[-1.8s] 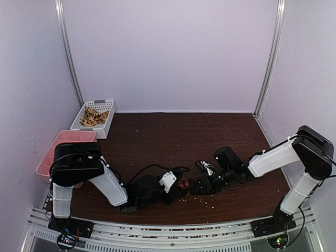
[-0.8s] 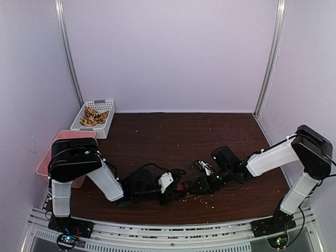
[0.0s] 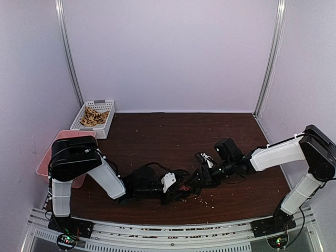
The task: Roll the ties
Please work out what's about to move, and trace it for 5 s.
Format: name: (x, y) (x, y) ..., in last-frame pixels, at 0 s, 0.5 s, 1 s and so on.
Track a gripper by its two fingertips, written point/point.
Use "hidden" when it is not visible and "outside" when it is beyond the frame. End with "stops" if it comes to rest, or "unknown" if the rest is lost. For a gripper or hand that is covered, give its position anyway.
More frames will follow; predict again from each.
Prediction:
robot's left gripper: (185, 187)/(186, 193) (185, 187)/(187, 194) (180, 185)/(183, 195) (170, 182)/(178, 201) (176, 182)/(184, 198) (179, 181)/(187, 194) (183, 179)/(188, 191) (183, 184)/(186, 190) stops
robot's right gripper: (188, 184)/(196, 186) (182, 183)/(188, 185) (183, 186)/(184, 186) (183, 186)/(183, 186) (185, 185)/(185, 185) (185, 186)/(186, 186) (186, 186)/(186, 186) (187, 184)/(191, 184) (186, 179)/(194, 182) (185, 184)/(191, 189) (187, 186)/(187, 186)

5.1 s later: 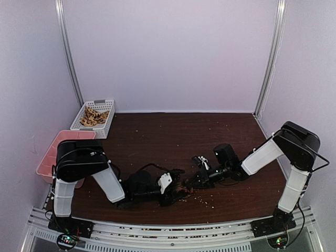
dark red patterned tie: (183, 189) (185, 190) (186, 190) (186, 189) (186, 181) (189, 161) (188, 153) (185, 154) stops
robot's left gripper: (181, 184)/(185, 195) (169, 177)/(178, 196) (182, 180)/(190, 199) (189, 187)/(191, 193) (169, 175)/(180, 193) (154, 152)/(171, 163) (167, 152)/(177, 163) (178, 152)/(184, 164) (186, 150)/(190, 158) (187, 149)/(191, 154) (187, 149)/(189, 152)
robot's right gripper: (187, 186)/(187, 186) (191, 185)/(192, 185) (190, 186)/(190, 186) (189, 186)/(189, 186) (191, 176)/(191, 176) (197, 159)/(197, 159) (195, 152)/(195, 152) (194, 154)/(194, 154) (191, 156)/(191, 156) (191, 154)/(191, 154) (191, 153)/(191, 153)

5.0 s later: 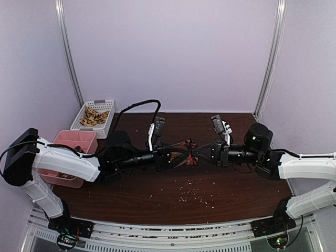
dark red patterned tie: (183, 154) (174, 160) (116, 140) (74, 135) (79, 132) (83, 139) (82, 143) stops
robot's left gripper: (187, 149)/(189, 152) (174, 154)/(178, 158) (110, 131)/(116, 132) (74, 130)/(80, 131) (79, 125)/(85, 126) (84, 136)/(89, 136) (82, 142)/(88, 142) (82, 144)/(87, 144) (82, 144)/(87, 146) (80, 145)/(85, 147) (78, 149)/(83, 151)
robot's right gripper: (191, 153)/(191, 153) (193, 152)/(193, 148) (187, 157)/(190, 155) (187, 155)/(188, 154) (189, 160)/(190, 159) stops

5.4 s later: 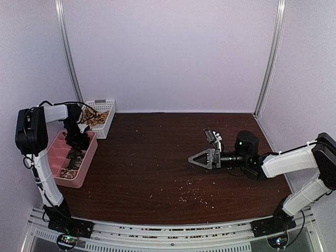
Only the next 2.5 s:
robot's left gripper: (77, 148)/(87, 150) (76, 143)/(85, 145) (80, 146)/(86, 148) (73, 139)/(88, 143) (81, 106)/(99, 113) (109, 137)/(127, 139)
robot's right gripper: (189, 160)/(190, 162) (189, 159)/(190, 161) (189, 160)/(190, 162) (192, 157)/(194, 158) (212, 130)/(222, 128) (218, 157)/(231, 156)

